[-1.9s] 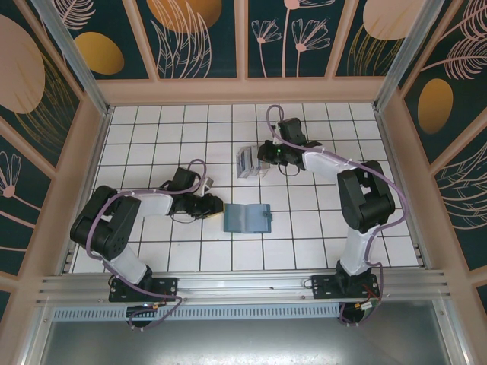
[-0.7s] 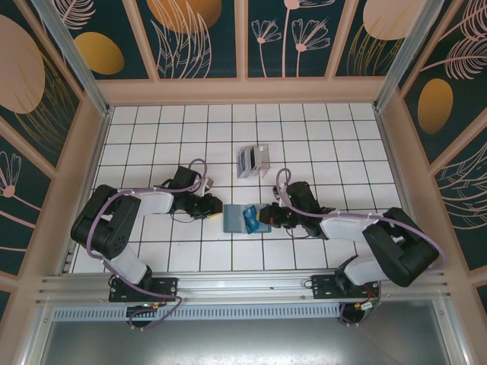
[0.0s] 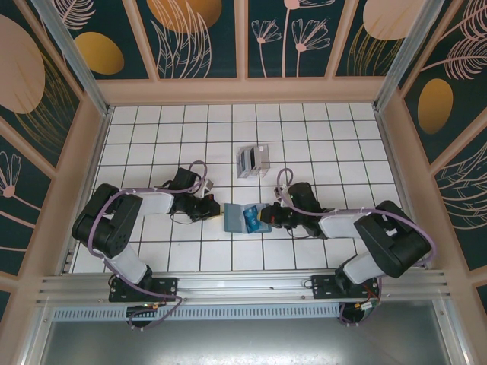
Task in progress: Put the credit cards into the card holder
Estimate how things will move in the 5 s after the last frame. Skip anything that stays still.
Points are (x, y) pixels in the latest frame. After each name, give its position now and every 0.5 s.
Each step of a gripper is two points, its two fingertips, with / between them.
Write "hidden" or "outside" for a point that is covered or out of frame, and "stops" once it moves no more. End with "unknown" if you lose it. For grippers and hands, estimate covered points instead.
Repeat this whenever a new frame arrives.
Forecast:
blue credit card: (252, 220) (247, 217) (242, 217) (237, 218) stops
robot's right gripper: (258, 217)/(259, 217) (254, 215)/(254, 215) (248, 215)/(248, 215) (245, 219)/(247, 220) (238, 221)/(241, 222) (239, 216)/(246, 218) (244, 204)/(252, 205) (236, 220)/(247, 223) (233, 222)/(242, 224) (236, 220)/(247, 222) (248, 227)/(260, 230)

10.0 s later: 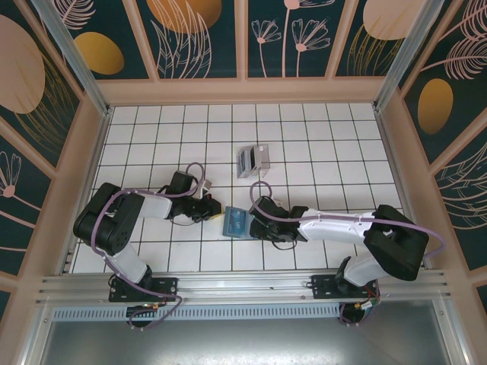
robot's right gripper: (255, 230)/(266, 232) (256, 231)/(264, 232) (257, 230)/(263, 231) (255, 227)/(260, 228) (251, 221)/(256, 222) (238, 221)/(247, 222) (243, 208)/(251, 211) (246, 215)/(256, 219) (256, 223)/(268, 227) (246, 222)/(255, 225) (231, 221)/(238, 223)

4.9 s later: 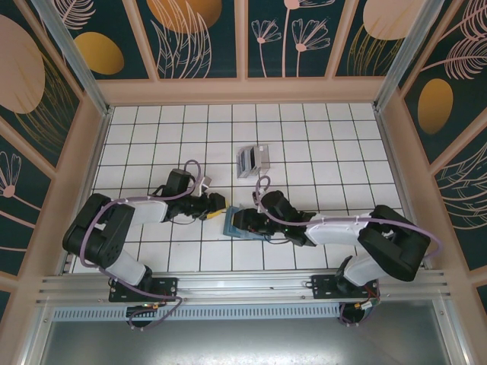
clear card stand with cards: (253, 161) (253, 161) (253, 161) (253, 161) (253, 161) (253, 161) (253, 161) (246, 162) (243, 161) (240, 161) (237, 160)
robot's left gripper: (221, 211)/(228, 206) (224, 215)/(229, 211) stops
robot's right gripper: (233, 221)/(241, 223) (227, 222)/(234, 224) (227, 223)/(234, 225) (233, 211)/(242, 213) (258, 155)/(270, 158) (249, 157)/(264, 159) (246, 160)/(260, 161) (241, 158)/(250, 159) (244, 159)/(245, 159) (253, 155)/(254, 155) (257, 200)/(257, 200)

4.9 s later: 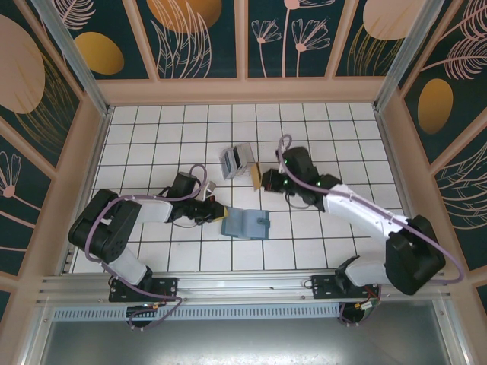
gold credit card with black stripe: (256, 176) (252, 209) (250, 227) (249, 223) (244, 220) (238, 219) (235, 218) (233, 217) stops
robot's right gripper: (263, 179)/(263, 179) (260, 224)/(261, 224) (259, 230)/(259, 230) (259, 225)/(259, 225) (252, 225)/(252, 225) (246, 224)/(247, 225) (239, 223)/(246, 225) (231, 221)/(237, 223) (242, 224)/(254, 226) (248, 224)/(261, 227) (248, 225)/(262, 227)

